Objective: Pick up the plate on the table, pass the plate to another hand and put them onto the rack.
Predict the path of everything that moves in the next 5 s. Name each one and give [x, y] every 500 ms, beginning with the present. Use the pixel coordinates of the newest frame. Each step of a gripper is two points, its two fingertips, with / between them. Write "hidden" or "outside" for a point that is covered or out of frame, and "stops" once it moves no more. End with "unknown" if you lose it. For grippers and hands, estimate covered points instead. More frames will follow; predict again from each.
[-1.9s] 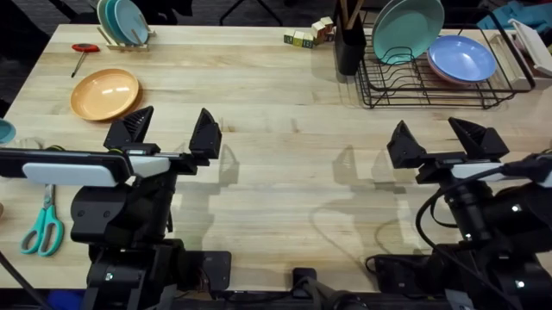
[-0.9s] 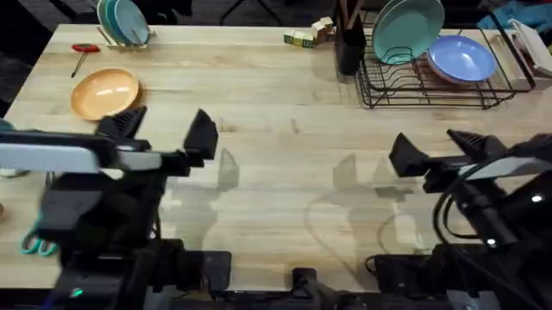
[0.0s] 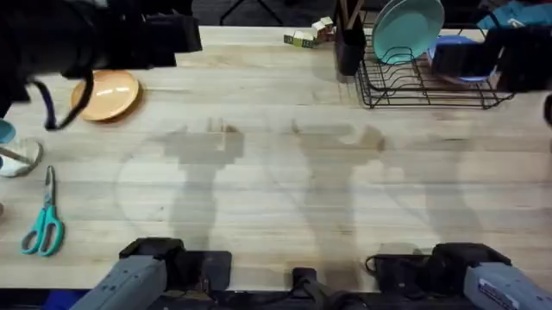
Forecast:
robot's left gripper: [122, 39]/[182, 36] [122, 36]/[182, 33] [91, 55]/[146, 43] [29, 71]/[80, 49] [16, 85]/[61, 60] [42, 101]/[80, 78] [55, 111]/[90, 90] [63, 123]/[96, 101] [67, 125]/[99, 104] [80, 115]/[84, 113] [81, 115]/[81, 115]
robot's right gripper: [440, 54]/[498, 54] [434, 47]/[489, 47] [433, 48]/[488, 49] [433, 48]/[488, 49] [432, 53]/[486, 54] stops

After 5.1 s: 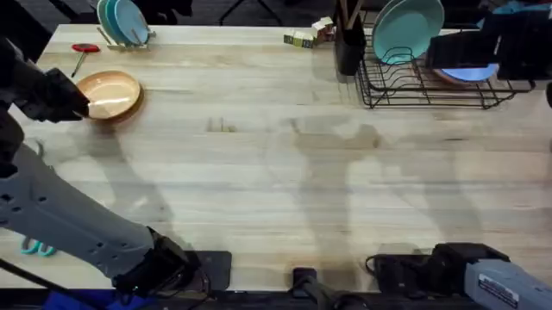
orange plate: [106, 95] [112, 86] [114, 73] [130, 52] [211, 58] [250, 65] [253, 66] stops
robot's left gripper: [80, 112]/[80, 112] [77, 88]/[77, 88] [55, 66]/[55, 66] [84, 38]/[84, 38] [171, 38]/[171, 38] [213, 41]/[213, 41] [220, 42]/[220, 42] stops
robot's right gripper: [431, 53]/[485, 54] [432, 53]/[486, 53] [434, 47]/[489, 47] [396, 31]/[450, 24] [362, 41]/[411, 35] [341, 40]/[382, 60] [325, 50]/[362, 72] [324, 48]/[359, 75] [322, 48]/[357, 77] [298, 62]/[334, 85] [283, 78]/[316, 94]

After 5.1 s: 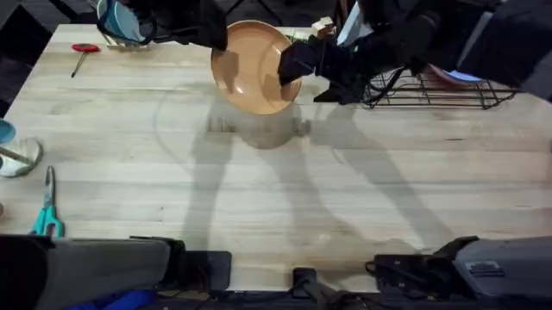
orange plate: [256, 67] [256, 67] [255, 67] [255, 67] [261, 69] [272, 73] [296, 68] [373, 26] [436, 1] [456, 0] [442, 5]
robot's left gripper: [220, 42]/[220, 42] [220, 42]/[220, 42] [220, 42]/[220, 42] [220, 42]/[220, 42] [214, 43]/[226, 41] [197, 47]/[240, 37] [142, 12]/outside [134, 14]/outside stops
robot's right gripper: [285, 78]/[314, 93] [290, 77]/[305, 84] [291, 74]/[300, 79] [295, 76]/[297, 77] [296, 77]/[296, 77] [298, 76]/[298, 76] [330, 44]/[330, 44] outside outside outside outside

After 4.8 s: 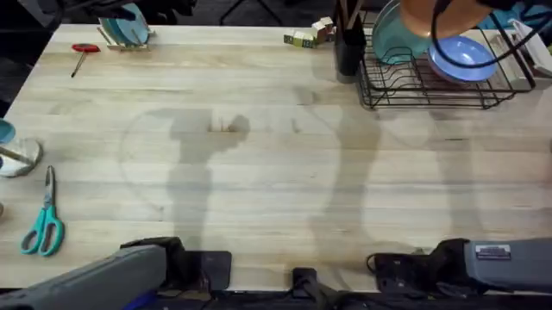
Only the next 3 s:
orange plate: [448, 1] [434, 11] [420, 26] [410, 41] stops
robot's right gripper: outside outside outside [419, 14]/[420, 11] [412, 34]/outside outside [360, 27]/outside

